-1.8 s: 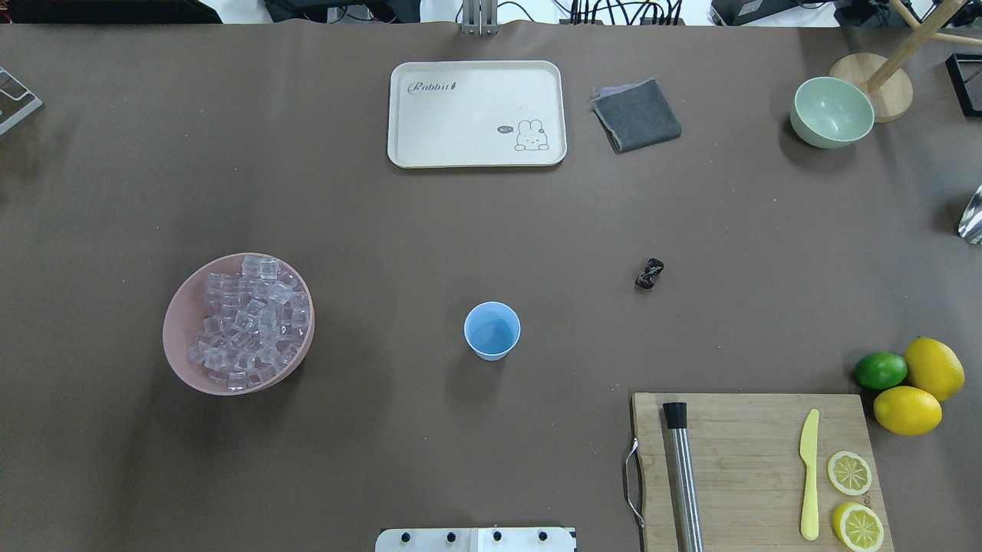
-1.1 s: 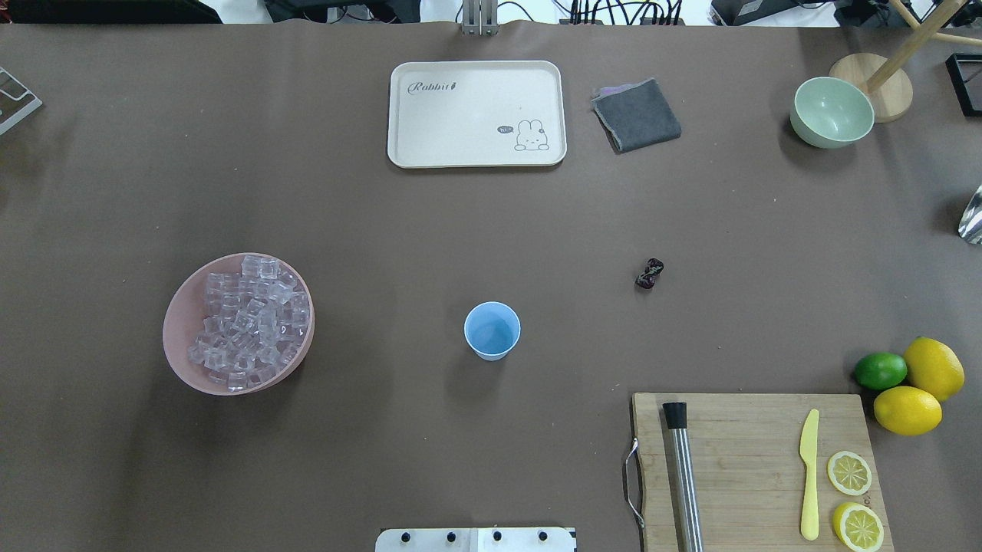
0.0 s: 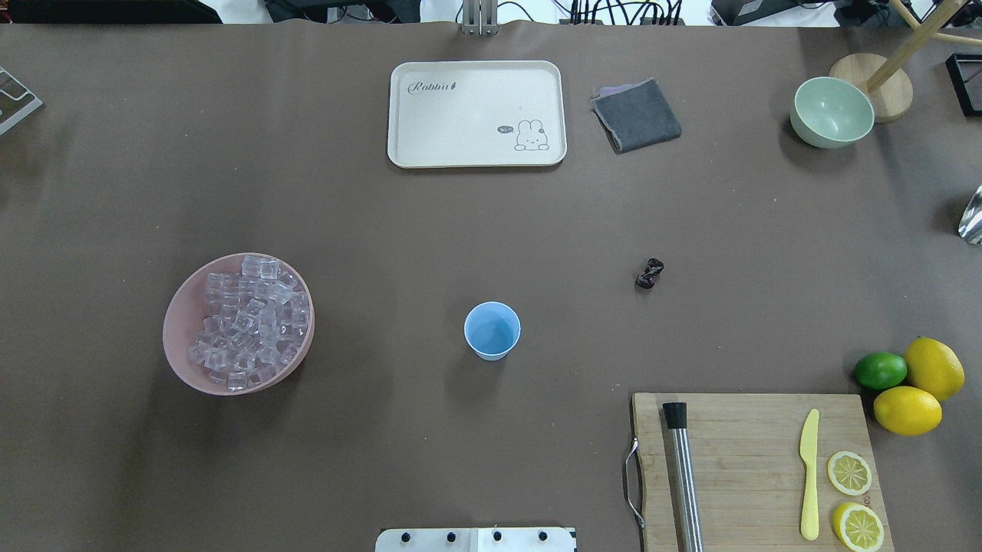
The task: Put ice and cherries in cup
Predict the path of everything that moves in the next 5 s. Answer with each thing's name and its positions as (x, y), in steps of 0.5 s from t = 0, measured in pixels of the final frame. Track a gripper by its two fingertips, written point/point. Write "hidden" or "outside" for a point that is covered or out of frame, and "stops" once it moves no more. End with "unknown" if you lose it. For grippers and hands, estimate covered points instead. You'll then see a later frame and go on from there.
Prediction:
robot's left gripper: outside outside outside outside (3, 209)/(51, 227) (113, 252)/(161, 263) (220, 264)/(272, 276) (235, 269)/(289, 282) (239, 281)/(293, 295) stops
robot's right gripper: outside outside outside outside outside outside (978, 210)/outside stops

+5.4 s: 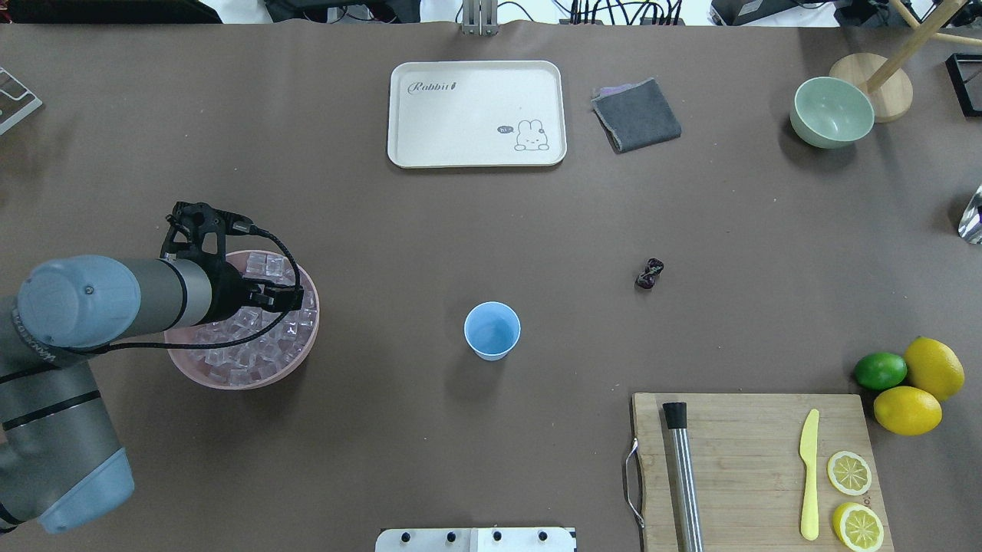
clear ice cube: (290, 293) (288, 288) (286, 286) (285, 284) (291, 281) (301, 275) (376, 274) (451, 284) (485, 305) (494, 325) (491, 331)
robot's left gripper: (246, 280)/(300, 294) (253, 279)/(302, 291) (268, 280)/(293, 286) (267, 278)/(292, 284) (268, 277)/(293, 283) (287, 270)/(312, 275) (360, 266)/(386, 265) (435, 289)/(461, 286) (470, 309)/(497, 307) (475, 322)/(501, 320) (470, 324)/(506, 322)

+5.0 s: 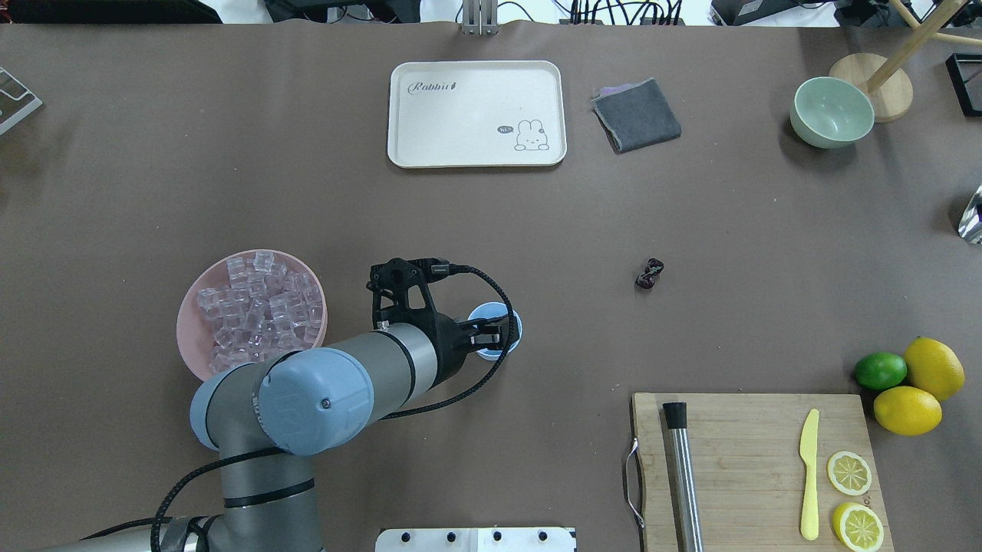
robot's left gripper: (471, 324)/(505, 322) (454, 322)/(513, 319) (364, 291)/(420, 291) (256, 256)/(309, 262) (240, 256)/(277, 263) (250, 268)/(287, 275) (254, 274)/(289, 282) (255, 274)/(289, 282) (256, 274)/(287, 281) (252, 274)/(282, 280) (257, 273)/(279, 278)

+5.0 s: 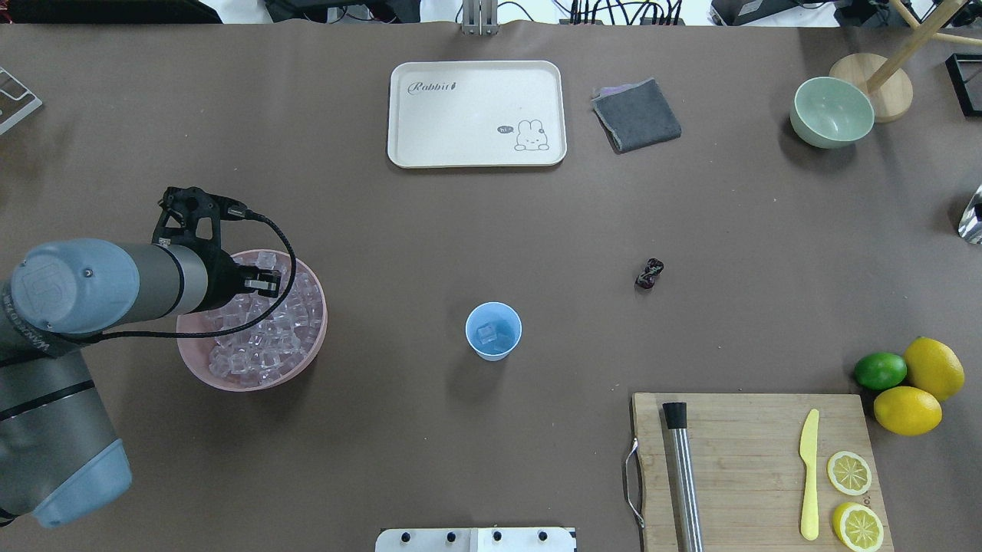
clear ice cube: (296, 281) (298, 276) (298, 276) (296, 275) (296, 274) (296, 274) (297, 274) (297, 270) (305, 255) (402, 256) (489, 298)
robot's left gripper: (257, 273)/(279, 278) (268, 272)/(268, 272) (268, 270)/(270, 271) (267, 269)/(288, 274) (272, 267)/(298, 273) (275, 268)/(302, 274) (280, 268)/(303, 273) (284, 267)/(299, 270) (299, 258)/(314, 260) (397, 266)/(413, 264) (478, 304)/(494, 301)

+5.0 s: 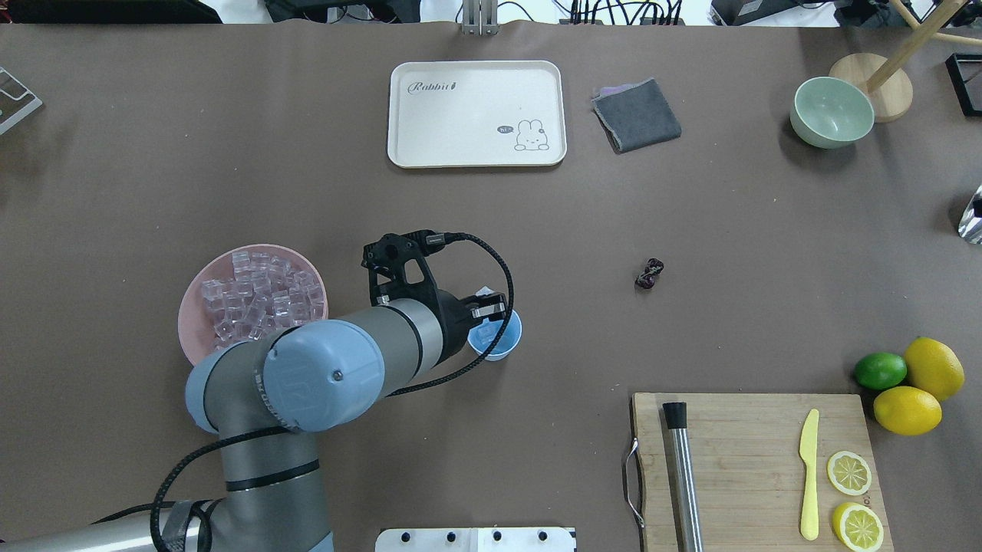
clear ice cube: (488, 297) (503, 310) (494, 325) stops
robot's left gripper: (476, 303)/(492, 300) (490, 308)/(509, 305) (456, 314)/(515, 304) (356, 275)/(423, 275) (179, 221)/(251, 231) outside/(18, 224) outside outside stops
robot's right gripper: (977, 211)/outside (977, 211)/outside (973, 205)/outside (909, 174)/(964, 177) (777, 192)/(834, 202) (677, 249)/(738, 264) (634, 298)/(691, 313) (627, 291)/(671, 305) (645, 275)/(668, 283) (632, 270)/(654, 278) (632, 271)/(651, 277)

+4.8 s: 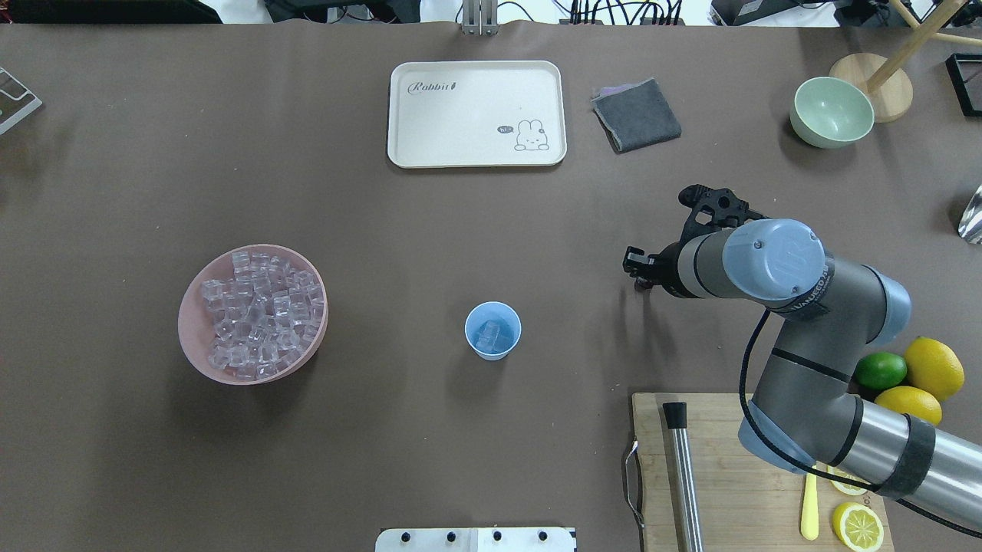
dark cherries: (646, 274) (644, 275) (644, 276) (644, 276) (644, 276) (644, 276) (642, 273) (627, 266) (566, 255) hidden hidden
robot's right gripper: (632, 271)/(653, 278) (634, 271)/(645, 275) (638, 272)/(638, 272) (642, 271)/(649, 274) (629, 263)/(665, 281) (634, 267)/(663, 282) (639, 272)/(642, 273) (626, 268)/(626, 268) (567, 257)/(567, 257) (498, 306)/(498, 306) (486, 344)/(487, 344)

